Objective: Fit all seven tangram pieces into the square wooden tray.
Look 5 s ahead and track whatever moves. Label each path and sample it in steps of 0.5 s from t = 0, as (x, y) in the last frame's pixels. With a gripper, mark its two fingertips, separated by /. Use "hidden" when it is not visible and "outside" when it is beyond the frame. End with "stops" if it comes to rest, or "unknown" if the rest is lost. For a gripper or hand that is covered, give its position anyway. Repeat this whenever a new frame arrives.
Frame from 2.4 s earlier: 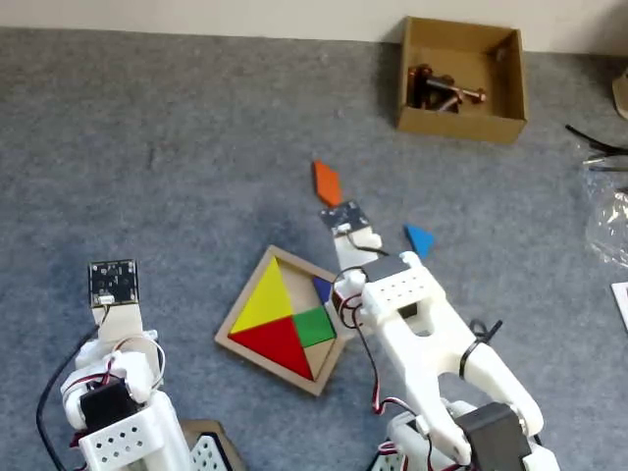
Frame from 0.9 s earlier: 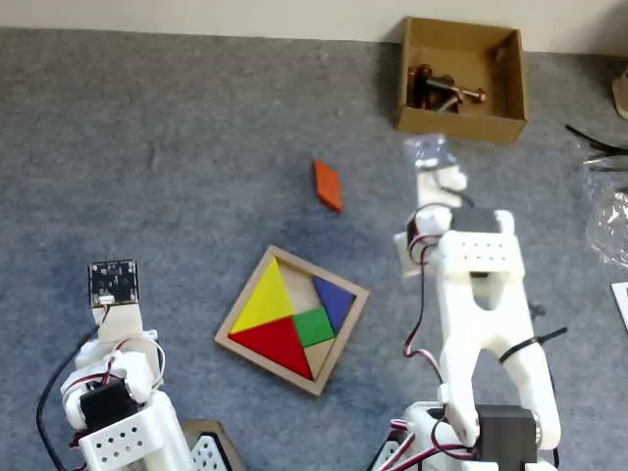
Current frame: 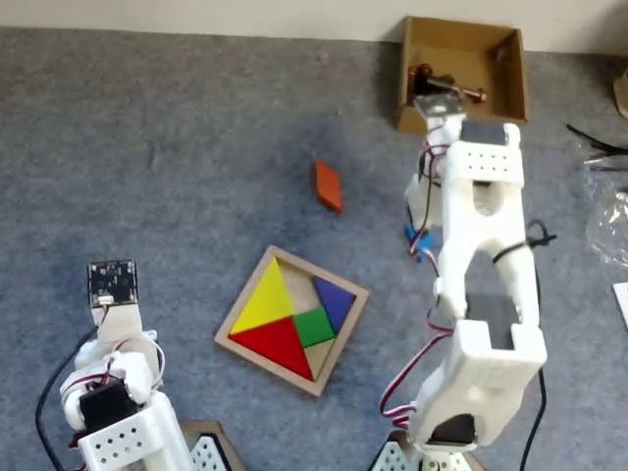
right gripper: (430, 226)/(441, 225) (396, 223)/(408, 219) (367, 199)/(379, 195) (355, 194)/(368, 190) (327, 184)/(344, 178) (319, 185)/(341, 179) (318, 191)/(341, 185) (318, 191)/(341, 185) (321, 191)/(343, 186) (327, 190)/(346, 186) (330, 196)/(348, 188)

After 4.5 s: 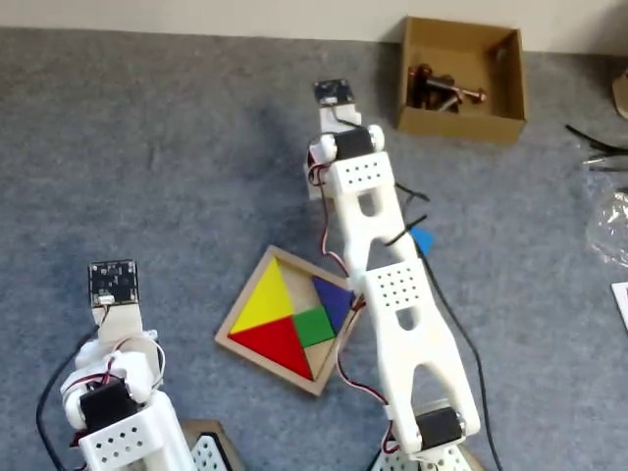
orange parallelogram piece: hidden hidden hidden hidden (358, 212) (371, 235) (377, 253) (379, 263) (388, 282) (400, 305) (408, 319)
right gripper: (327, 190)/(346, 186) (330, 196)/(348, 188) (333, 195)/(351, 186) (338, 199)/(355, 189) (351, 221)/(367, 209) (366, 241)/(380, 227) (374, 258)/(386, 244) (378, 268)/(389, 253) (389, 290)/(400, 273) (399, 304)/(411, 283) (402, 311)/(417, 285)

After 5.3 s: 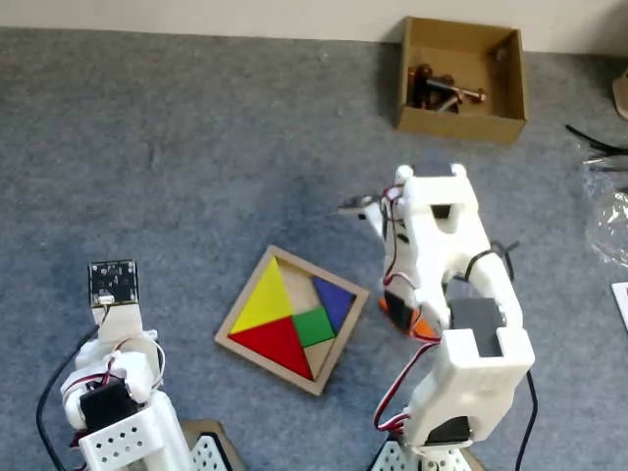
orange parallelogram piece: (408, 319) hidden hidden hidden (398, 305) (395, 303) (391, 302) (389, 302) (387, 301) (383, 297) (390, 299)
right gripper: (402, 326)/(418, 298) (396, 326)/(412, 298) (390, 326)/(407, 298) (387, 325)/(403, 297) (389, 313)/(406, 293) (387, 309)/(404, 291) (382, 311)/(399, 293) (381, 313)/(397, 294) (380, 313)/(396, 294) (375, 311)/(392, 292) (380, 309)/(397, 292)

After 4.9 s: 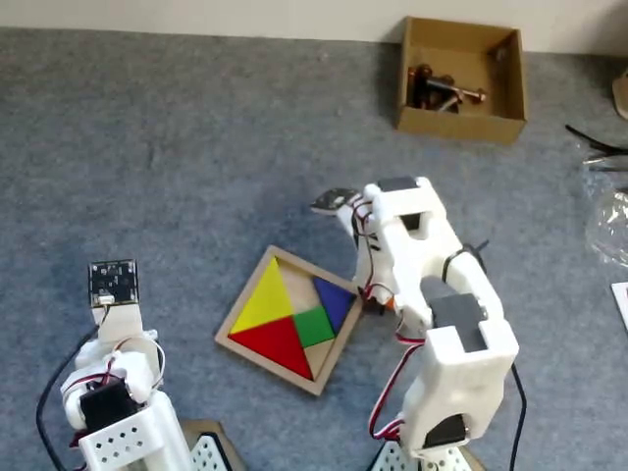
orange parallelogram piece: (385, 297) (404, 300) (394, 280) (363, 279) (332, 281) (310, 281) (301, 283) (303, 294) (304, 301) hidden hidden
right gripper: (377, 310)/(394, 292) (392, 300)/(407, 285) (386, 283)/(401, 268) (353, 280)/(369, 266) (321, 281)/(337, 267) (298, 282)/(315, 269) (289, 284)/(305, 271) (289, 295)/(305, 282) (290, 305)/(306, 290) (290, 306)/(307, 290) (288, 291)/(307, 275)

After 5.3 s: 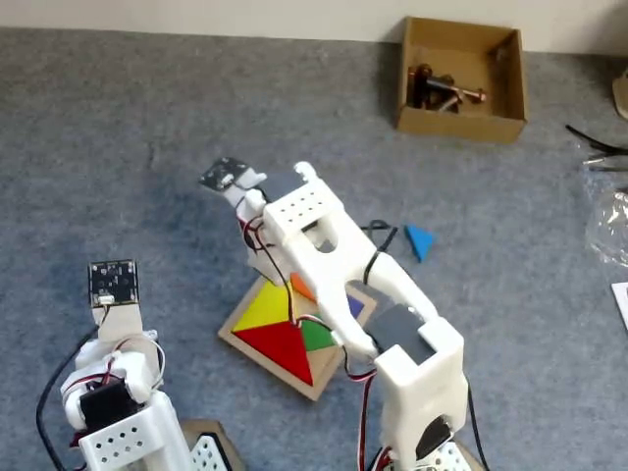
small light blue triangle piece: (420, 240) (420, 240) (420, 240) (420, 240) (420, 240) hidden hidden (422, 244) (423, 247) (426, 250) (429, 252)
right gripper: (287, 283)/(307, 267) (307, 273)/(326, 256) (338, 250)/(357, 234) (384, 222)/(408, 210) (455, 222)/(483, 216) (421, 236)/(445, 226) (401, 246)/(424, 233) (411, 244)/(435, 235) (415, 244)/(439, 237) (417, 246)/(440, 240) (421, 249)/(442, 241)

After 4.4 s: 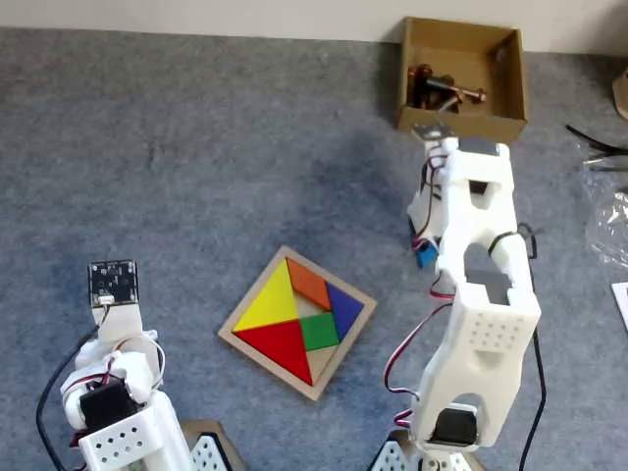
small light blue triangle piece: (425, 249) (428, 252) (421, 251) (416, 250) (410, 252) (397, 251) (359, 266) (315, 286) (302, 288) (303, 290) (303, 294)
right gripper: (416, 245)/(440, 239) (420, 249)/(441, 241) (408, 254)/(429, 245) (401, 257)/(422, 246) (399, 257)/(419, 245) (388, 255)/(407, 244) (354, 273)/(369, 259) (314, 296)/(325, 280) (301, 299)/(311, 282) stops

